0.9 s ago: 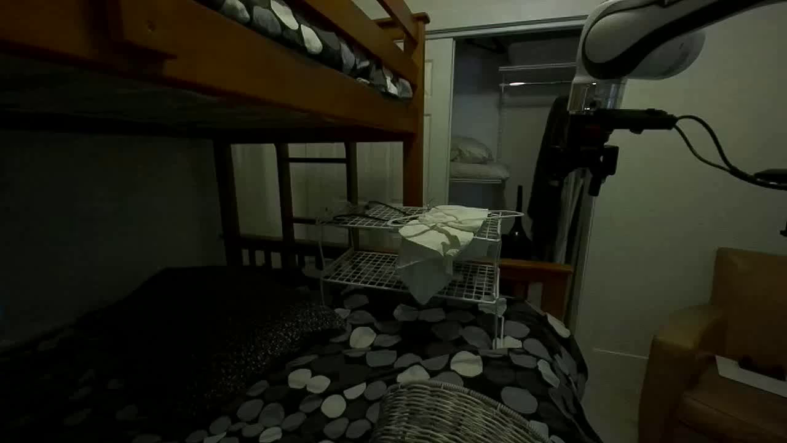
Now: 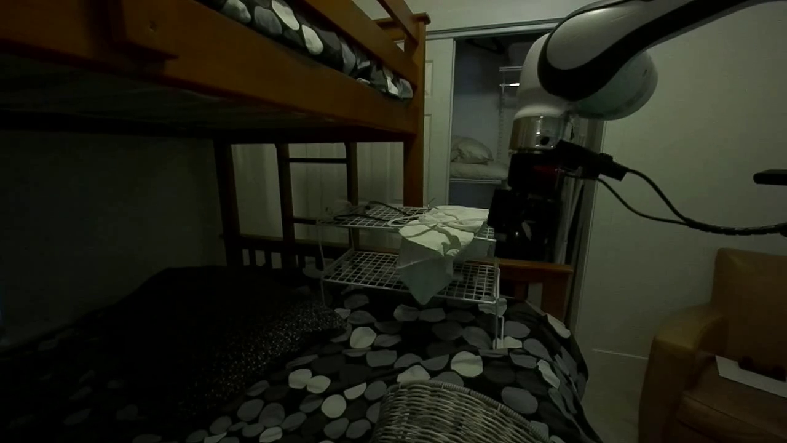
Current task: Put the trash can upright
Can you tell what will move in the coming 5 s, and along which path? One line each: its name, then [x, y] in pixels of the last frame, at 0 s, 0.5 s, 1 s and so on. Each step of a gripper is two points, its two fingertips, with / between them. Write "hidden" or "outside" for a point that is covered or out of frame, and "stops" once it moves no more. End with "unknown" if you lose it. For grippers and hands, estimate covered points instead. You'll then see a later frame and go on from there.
woven wicker trash can: [453, 428] [453, 428] [453, 428] [453, 428] [453, 428] [449, 429] [441, 430] [428, 426] [455, 396] [469, 355] [438, 358]
gripper: [534, 259]/[503, 259] [542, 317]/[529, 319] [534, 344]/[539, 343] [474, 348]/[475, 341] [450, 411]/[447, 404] [433, 428]/[429, 430] [426, 440]/[424, 440] outside [471, 351]/[477, 352] [477, 276]/[483, 278] [450, 293]/[454, 297]

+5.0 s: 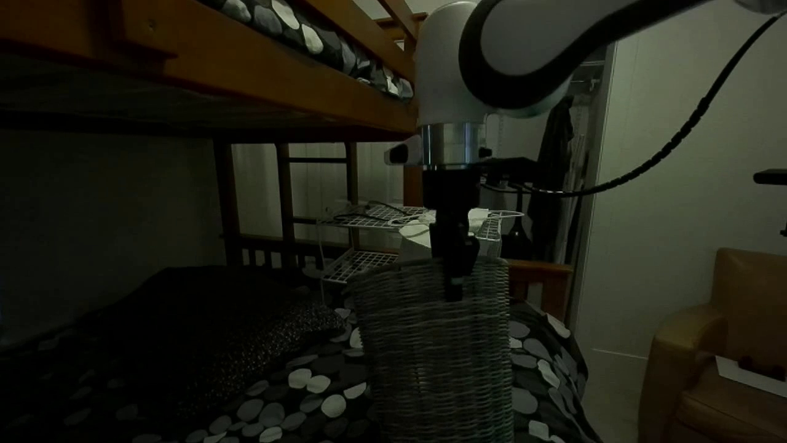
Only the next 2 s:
woven wicker trash can: [438, 358] [447, 328] [434, 311] [419, 332] [408, 367]
gripper: [450, 293]/[454, 297] [460, 278]/[463, 283] [444, 268]/[446, 273] [417, 308]/[418, 320] [389, 344]/[388, 382]

